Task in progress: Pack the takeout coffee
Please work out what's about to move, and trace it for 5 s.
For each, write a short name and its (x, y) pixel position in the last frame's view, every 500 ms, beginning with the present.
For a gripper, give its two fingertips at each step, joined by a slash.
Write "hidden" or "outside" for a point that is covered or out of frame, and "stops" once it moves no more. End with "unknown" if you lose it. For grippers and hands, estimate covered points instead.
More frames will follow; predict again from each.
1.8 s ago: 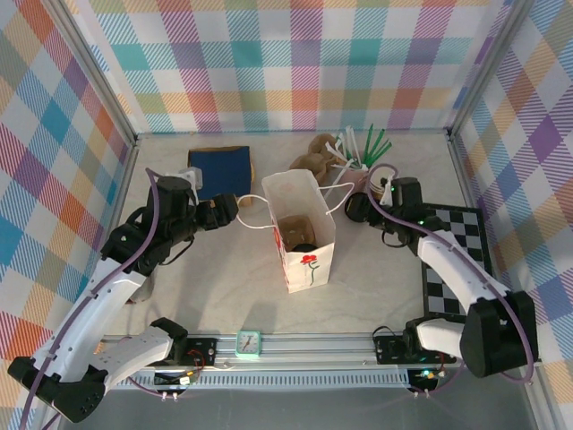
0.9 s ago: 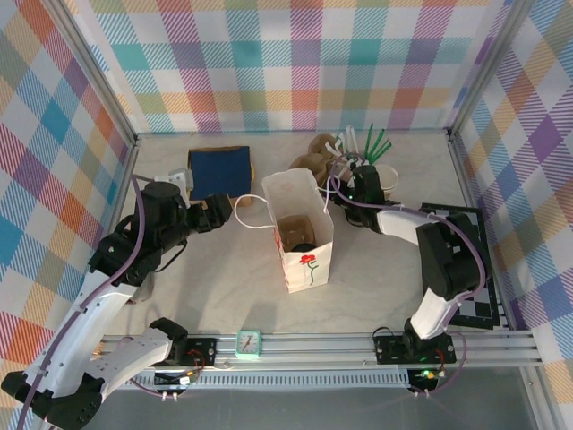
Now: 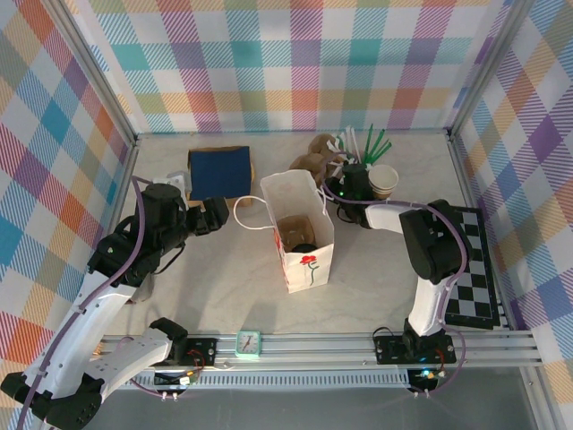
white wrapped straw: (335, 176) (336, 177) (344, 161) (351, 142) (325, 156) (311, 168) (305, 176) (300, 182) (292, 214) (290, 223) (290, 223)
coffee cup with black lid: (304, 254) (304, 254) (302, 265) stops
robot's left gripper: (192, 210)/(221, 204) (192, 206)/(221, 200) (193, 206)/(222, 200) (192, 206)/(221, 200) (197, 207)/(226, 202) (199, 207)/(227, 201) (198, 209)/(226, 203) (199, 208)/(227, 203) (198, 209)/(226, 204) (199, 206)/(228, 199) (199, 197)/(225, 185)
robot's right gripper: (324, 185)/(325, 185) (321, 181)/(321, 181) (329, 169)/(329, 169) (347, 139)/(347, 139) (324, 148)/(325, 147) (297, 181)/(297, 181) (294, 188)/(295, 188) (295, 179)/(296, 178) (291, 178)/(299, 173) (301, 169)/(322, 157) (311, 183)/(335, 173)

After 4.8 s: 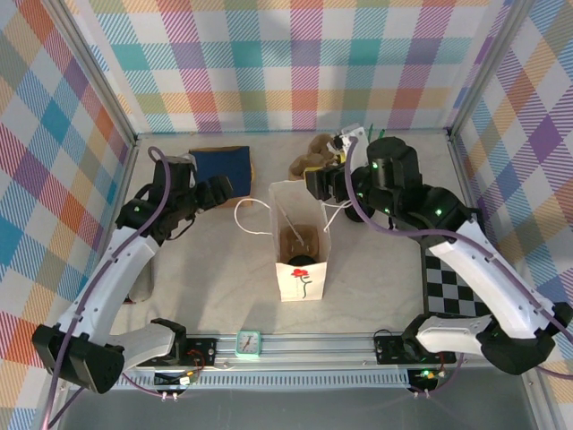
white paper bag with rose: (299, 238) (299, 238) (300, 238) (314, 225) stops
white wrapped straw: (290, 223) (290, 223) (290, 223) (296, 211) (304, 210) stops
brown cup carrier: (299, 247) (299, 247) (299, 247) (312, 233) stops
coffee cup with black lid: (302, 265) (302, 265) (302, 265) (318, 249) stops
robot's left gripper: (197, 197)/(223, 186) (201, 197)/(226, 184) (201, 196)/(226, 184) (200, 194)/(225, 182) (205, 188)/(230, 178) (225, 170)/(244, 165) (235, 167)/(248, 164) (237, 173)/(247, 171) (238, 174)/(249, 172) (239, 175)/(249, 173) (243, 172)/(246, 171)
robot's right gripper: (308, 171)/(334, 158) (317, 195)/(332, 190) (318, 194)/(320, 193) (325, 179)/(327, 178) (316, 170)/(345, 158) (371, 147)/(412, 145) (370, 180)/(402, 184) (368, 179)/(397, 183) stops

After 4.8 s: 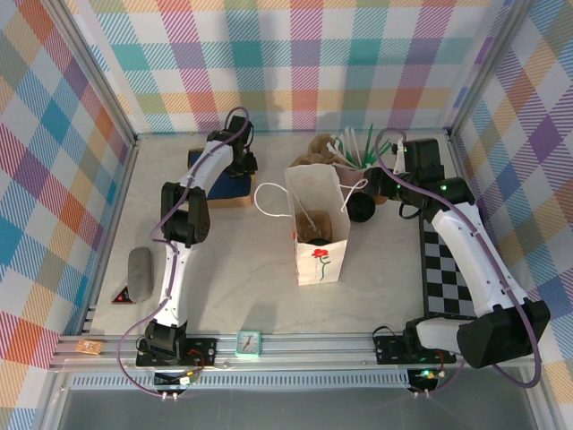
dark blue napkin: (220, 173) (220, 173) (220, 173) (220, 173) (220, 173) (220, 173) (220, 174) (222, 173) (226, 172) (231, 168) (232, 167)
robot's left gripper: (242, 174)/(247, 173) (243, 174)/(246, 173) (242, 174)/(249, 173) (243, 176)/(249, 175) (244, 177)/(252, 175) (247, 176)/(250, 176) (247, 176)/(247, 176) (244, 168)/(244, 168) (251, 171)/(251, 170) (253, 160)/(254, 160) (227, 161)/(227, 161)

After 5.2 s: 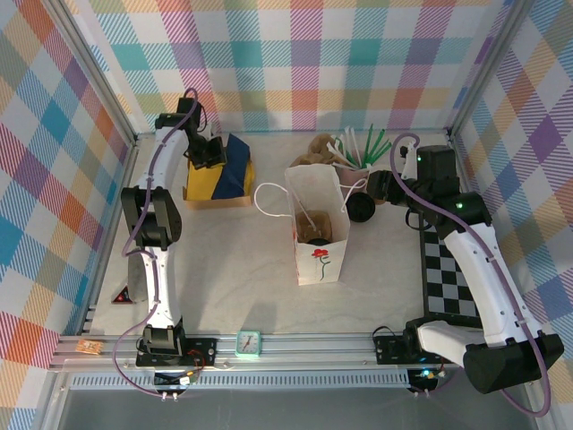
dark blue napkin: (231, 168) (227, 175) (227, 175) (227, 176) (228, 177) (229, 178) (230, 174) (230, 159) (236, 133) (259, 107) (278, 114)
robot's left gripper: (221, 164)/(222, 164) (198, 159)/(217, 157) (223, 164)/(244, 167) (223, 173)/(244, 177) (225, 175)/(243, 178) (227, 179)/(242, 182) (234, 178)/(236, 179) (232, 160)/(232, 160) (240, 138)/(240, 138) (271, 111)/(271, 112) (292, 115)/(292, 115)

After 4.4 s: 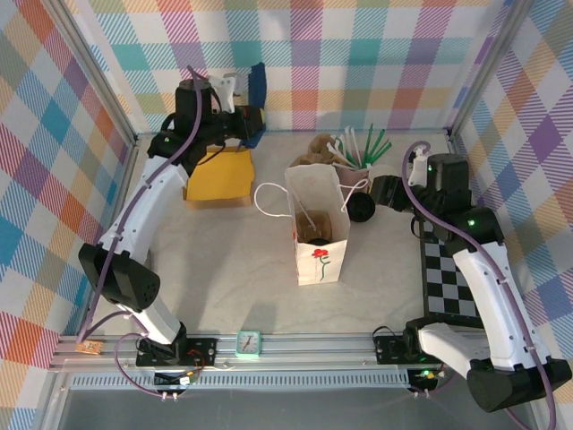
dark blue napkin: (255, 106) (274, 113) (293, 120) (304, 130) (308, 142) (312, 150) (316, 155) (316, 156) (316, 157) (315, 157) (312, 165)
robot's left gripper: (262, 114)/(263, 114) (289, 118)/(289, 118) (302, 129)/(302, 129) (314, 140)/(314, 140) (317, 154)/(317, 154) (322, 162)/(322, 162) (324, 166)/(324, 167) (324, 167)/(325, 169) (323, 166)/(326, 170) (322, 166)/(326, 173) (320, 167)/(326, 176)
robot's right gripper: (375, 184)/(394, 187) (378, 189)/(397, 192) (379, 193)/(398, 196) stops

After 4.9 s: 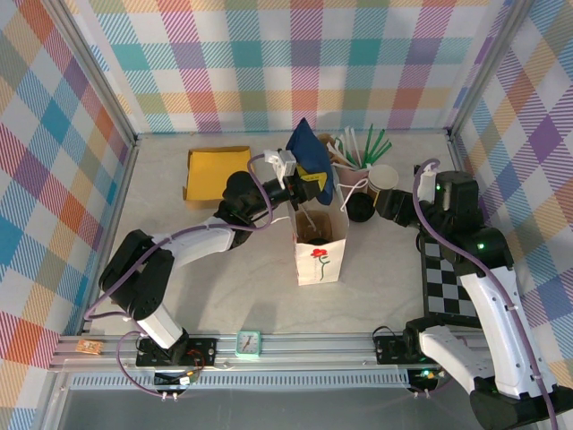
dark blue napkin: (312, 160) (313, 185) (315, 209) (316, 224) stops
robot's left gripper: (321, 167)/(326, 175) (316, 167)/(323, 178) (311, 167)/(321, 180) (308, 165)/(319, 180) (295, 146)/(312, 164) (252, 140)/(285, 160) (206, 171)/(245, 183) (181, 219)/(218, 221) (169, 232)/(206, 229) (163, 246)/(199, 241) (160, 240)/(194, 232)
robot's right gripper: (379, 196)/(397, 200) (379, 196)/(397, 200) (378, 196)/(397, 200) (377, 196)/(397, 200) (369, 195)/(399, 200) (373, 187)/(405, 190) (388, 196)/(424, 197) (395, 220)/(431, 222) (393, 241)/(428, 242) (388, 252)/(422, 253) (385, 237)/(419, 237)

